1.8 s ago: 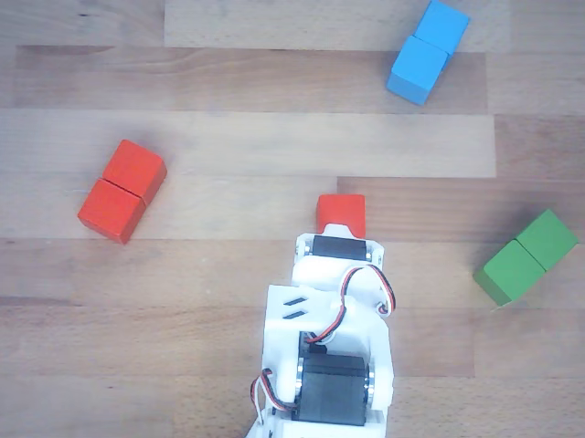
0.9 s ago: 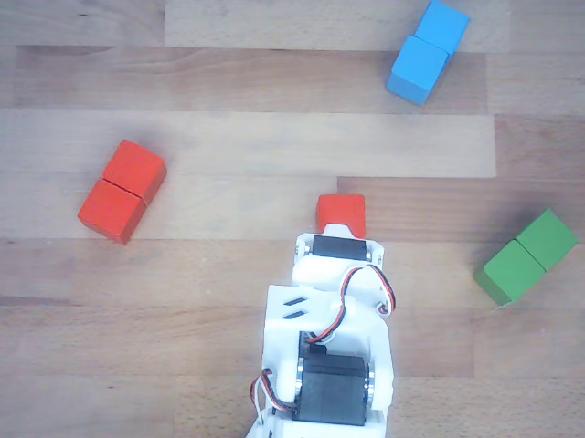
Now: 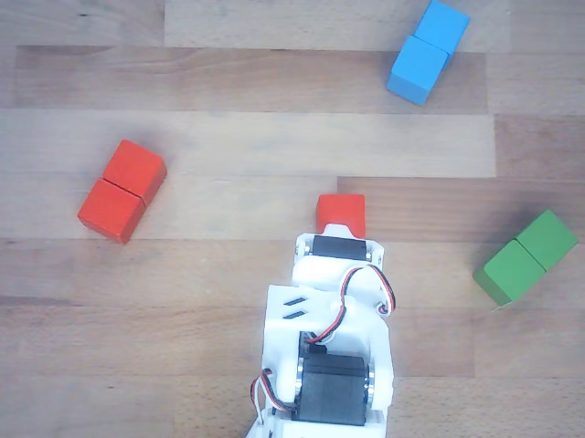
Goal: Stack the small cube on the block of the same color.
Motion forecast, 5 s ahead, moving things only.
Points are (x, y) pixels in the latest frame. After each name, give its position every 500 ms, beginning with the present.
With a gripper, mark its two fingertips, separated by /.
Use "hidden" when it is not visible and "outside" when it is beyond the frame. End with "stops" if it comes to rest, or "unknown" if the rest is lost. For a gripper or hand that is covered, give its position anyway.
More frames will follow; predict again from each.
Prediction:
white robot gripper: (336, 225)/(335, 238) (336, 225)/(335, 238) (344, 197)/(342, 212) (350, 161)/(349, 177) (357, 126)/(355, 142) (355, 142)/(352, 166) (350, 171)/(348, 204) (348, 177)/(344, 222) (346, 169)/(343, 228) stops

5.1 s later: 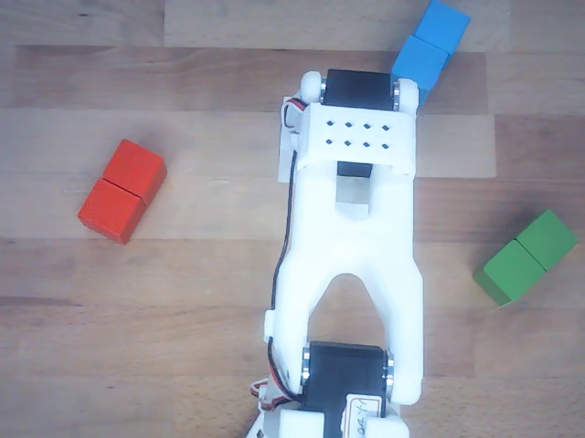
white robot gripper: (346, 167)/(342, 233) (344, 178)/(341, 236) (343, 192)/(341, 237) (343, 197)/(341, 237) (344, 193)/(341, 234) (350, 164)/(347, 209) (302, 149)/(306, 196) (194, 163)/(212, 207) (123, 181)/(152, 221) (106, 168)/(137, 207) (111, 159)/(138, 197)

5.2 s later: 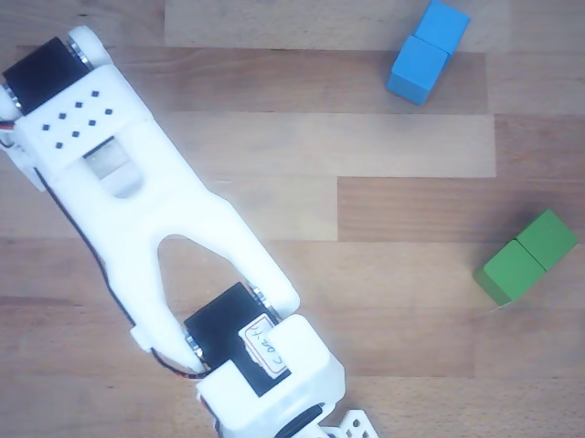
white robot gripper: (113, 156)/(139, 193) (108, 148)/(139, 192) (103, 141)/(138, 191) (98, 133)/(138, 190) outside outside outside outside outside (346, 149)/(344, 173) (342, 188)/(340, 203)

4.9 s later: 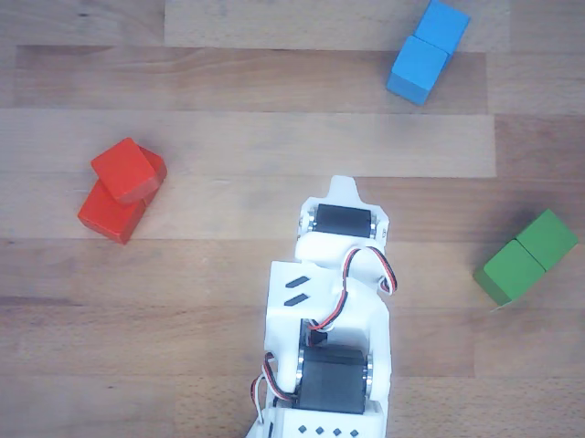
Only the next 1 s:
white robot gripper: (343, 177)/(341, 193) (337, 231)/(336, 243) (336, 233)/(335, 245)

